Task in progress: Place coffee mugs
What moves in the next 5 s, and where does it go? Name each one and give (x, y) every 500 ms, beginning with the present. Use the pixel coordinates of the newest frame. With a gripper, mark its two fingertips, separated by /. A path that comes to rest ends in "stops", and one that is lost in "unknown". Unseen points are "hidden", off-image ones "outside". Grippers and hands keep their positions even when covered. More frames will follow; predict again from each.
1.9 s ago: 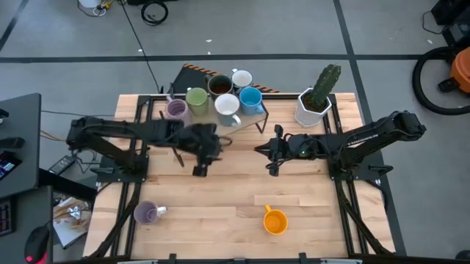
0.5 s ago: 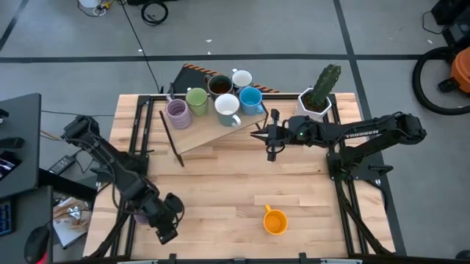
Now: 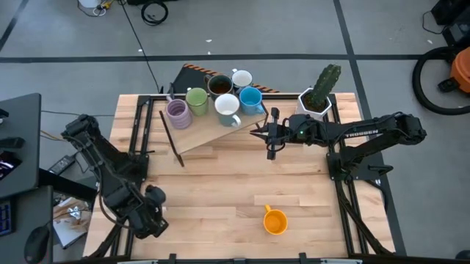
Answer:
purple mug with white handle: (148, 213) (148, 213) hidden hidden hidden hidden (202, 126) (205, 121) stops
robot's left gripper: (153, 218)/(157, 223) (151, 215)/(158, 221) (155, 215)/(161, 220) (171, 212)/(171, 213) (193, 188)/(192, 189) (203, 155)/(203, 156) (203, 130)/(203, 131) (206, 128)/(206, 129) (207, 129)/(206, 130) (207, 125)/(206, 130) (206, 124)/(206, 131)
robot's right gripper: (250, 133)/(250, 132) (250, 134)/(250, 133) (250, 135)/(250, 133) (250, 135)/(251, 134) (251, 137)/(251, 136) (251, 142)/(251, 141) (251, 142)/(251, 141) (250, 146)/(250, 145) stops

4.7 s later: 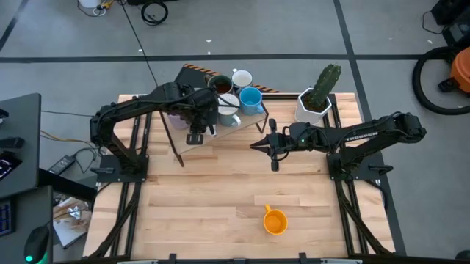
yellow mug: (275, 221) (275, 221) (275, 221) (275, 221) (275, 221) (275, 221) (275, 221) (275, 221) (275, 221) (275, 221) (266, 218)
robot's left gripper: (206, 123)/(206, 129) (205, 120)/(204, 130) (219, 120)/(219, 132) (225, 162)/(223, 174) (225, 198)/(224, 210) (219, 213)/(218, 225) (224, 210)/(223, 222) (225, 213)/(222, 225) (228, 212)/(225, 223) (227, 215)/(225, 226) (222, 208)/(220, 220)
robot's right gripper: (250, 148)/(250, 146) (251, 149)/(251, 147) (251, 144)/(251, 143) (256, 148)/(256, 146) (267, 163)/(267, 162) (282, 198)/(281, 197) (286, 202)/(285, 198) (290, 209)/(289, 203) (294, 206)/(293, 200) (292, 223)/(290, 217) (282, 228)/(282, 221)

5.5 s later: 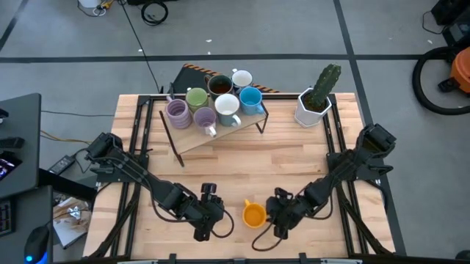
yellow mug: (254, 215) (241, 211) (229, 208) (225, 206) hidden hidden (222, 204) (219, 205) (220, 204) (221, 204) hidden
robot's left gripper: (221, 207)/(220, 219) (220, 207)/(219, 219) (221, 207)/(221, 220) (225, 217)/(225, 229) (231, 210)/(234, 221) (230, 208)/(231, 215) (217, 215)/(217, 217) (212, 214)/(210, 216) (213, 211)/(210, 217) (212, 207)/(214, 218) (223, 202)/(227, 212)
robot's right gripper: (266, 221)/(266, 215) (252, 218)/(252, 212) (237, 213)/(238, 207) (246, 204)/(246, 199) (268, 184)/(269, 178) (273, 179)/(275, 173) (270, 183)/(272, 177) (269, 184)/(270, 179) stops

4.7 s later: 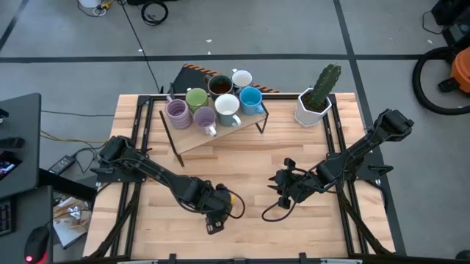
yellow mug: (221, 204) hidden hidden (220, 203) (218, 204) (216, 205) hidden hidden hidden (213, 195) (200, 177)
robot's left gripper: (216, 206)/(219, 217) (229, 203)/(233, 213) (226, 204)/(230, 214) (225, 209)/(226, 212) (210, 216)/(209, 217) (210, 212)/(207, 218) (216, 205)/(218, 215) (222, 210)/(224, 219) (221, 208)/(223, 216) (220, 208)/(220, 209) (207, 190)/(207, 191)

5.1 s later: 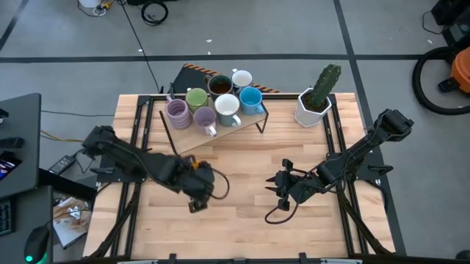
robot's left gripper: (204, 185)/(204, 186) (196, 157)/(196, 158) (192, 144)/(192, 145) (192, 142)/(193, 143) (192, 140)/(193, 141) (192, 138)/(193, 140) (190, 135)/(194, 141) (190, 134)/(194, 138) (190, 134)/(194, 139) (190, 133)/(193, 138) (189, 130)/(192, 135)

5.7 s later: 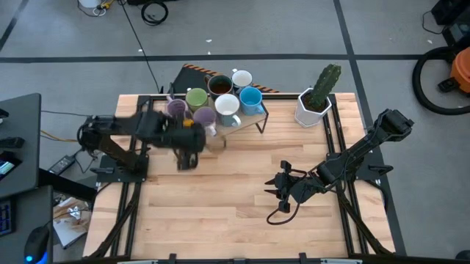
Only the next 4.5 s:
robot's left gripper: (196, 137)/(197, 144) (195, 154)/(193, 160) (193, 150)/(191, 155) (190, 150)/(190, 150) (197, 157)/(197, 157) (189, 183)/(189, 183) (188, 176)/(188, 176) (180, 169)/(180, 169) stops
robot's right gripper: (265, 190)/(265, 184) (264, 190)/(265, 184) (264, 190)/(265, 184) (264, 190)/(265, 184) (264, 190)/(265, 184) (264, 194)/(264, 187) (270, 171)/(270, 165) (287, 150)/(287, 144) (294, 143)/(294, 138) (294, 139)/(295, 135)

